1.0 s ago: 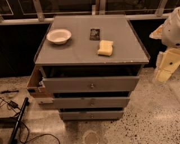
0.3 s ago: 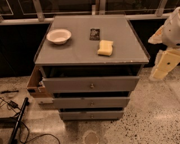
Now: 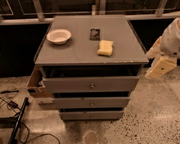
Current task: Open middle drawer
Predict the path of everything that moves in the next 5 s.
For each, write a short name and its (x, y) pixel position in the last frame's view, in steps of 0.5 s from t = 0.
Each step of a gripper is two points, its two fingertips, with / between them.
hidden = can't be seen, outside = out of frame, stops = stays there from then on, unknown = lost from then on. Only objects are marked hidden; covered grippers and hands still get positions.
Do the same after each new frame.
robot gripper: (148, 76)/(147, 56) (137, 81)/(137, 77) (133, 88)/(133, 86) (133, 90)/(133, 88) (130, 98)/(130, 96) (125, 106)/(125, 104) (120, 108)/(121, 106) (119, 110)/(119, 108) (115, 114)/(115, 112) (112, 115)/(112, 109) (110, 120)/(112, 102)

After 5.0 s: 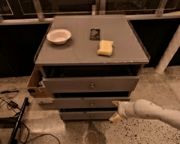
gray drawer with metal knob: (91, 100) (91, 100) (91, 100) (91, 100) (91, 100) (91, 100) (91, 100) (91, 100) (91, 100) (91, 102) (91, 104)
robot gripper: (110, 120)/(112, 102) (111, 122)/(114, 97) (110, 122)/(113, 95) (109, 121)/(111, 94) (108, 119)/(111, 93) (107, 118)/(110, 93) (107, 117)/(109, 93) (107, 117)/(109, 93) (107, 118)/(109, 93) (109, 120)/(110, 96) (112, 124)/(113, 99)

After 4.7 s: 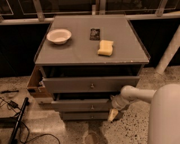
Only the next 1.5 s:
gray drawer with metal knob: (91, 102) (91, 105) (91, 107) (91, 109)
robot gripper: (110, 121)/(111, 96) (113, 125)/(113, 101) (117, 130)/(116, 105) (120, 133)/(118, 108)

